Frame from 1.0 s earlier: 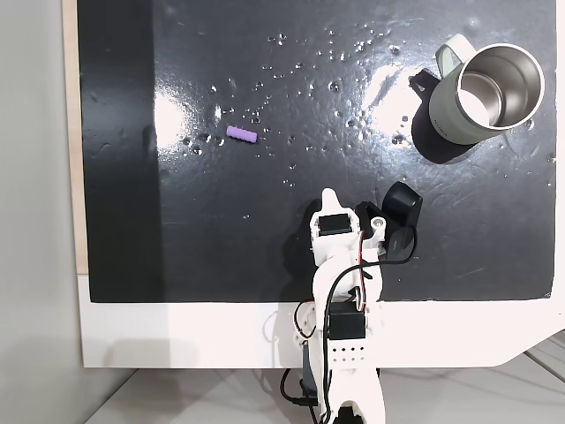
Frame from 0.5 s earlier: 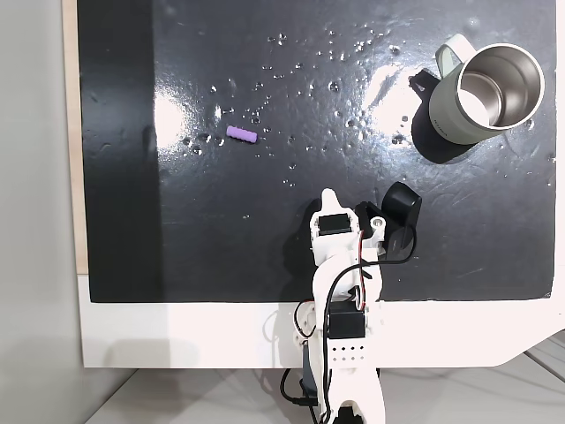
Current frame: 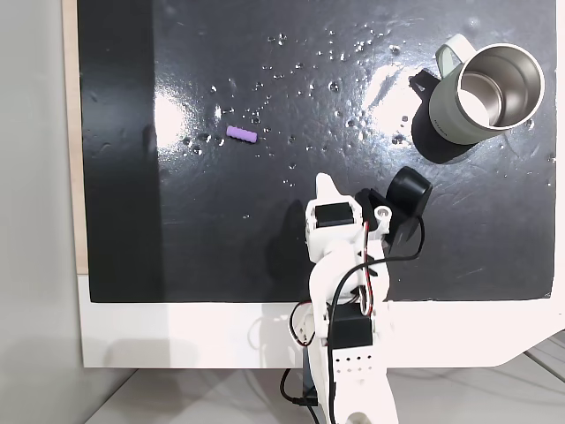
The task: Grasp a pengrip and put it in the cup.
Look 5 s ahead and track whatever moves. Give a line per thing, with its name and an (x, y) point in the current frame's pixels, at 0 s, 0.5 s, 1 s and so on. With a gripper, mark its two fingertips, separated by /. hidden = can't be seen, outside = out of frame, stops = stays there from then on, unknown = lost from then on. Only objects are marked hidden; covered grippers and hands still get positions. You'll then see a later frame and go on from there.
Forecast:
purple pen grip: (242, 134) (242, 134) (242, 134) hidden hidden hidden hidden hidden (476, 108) (474, 101) (472, 92)
gripper: (327, 172)/(327, 172) (291, 134)/(291, 133) (272, 124)/(276, 102) (253, 128)/(255, 105) (249, 139)/(251, 117) (246, 141)/(246, 136) (249, 140)/(249, 138) (351, 131)/(352, 130) (470, 110)/(471, 108) (515, 88)/(515, 86) (516, 84)/(528, 48)

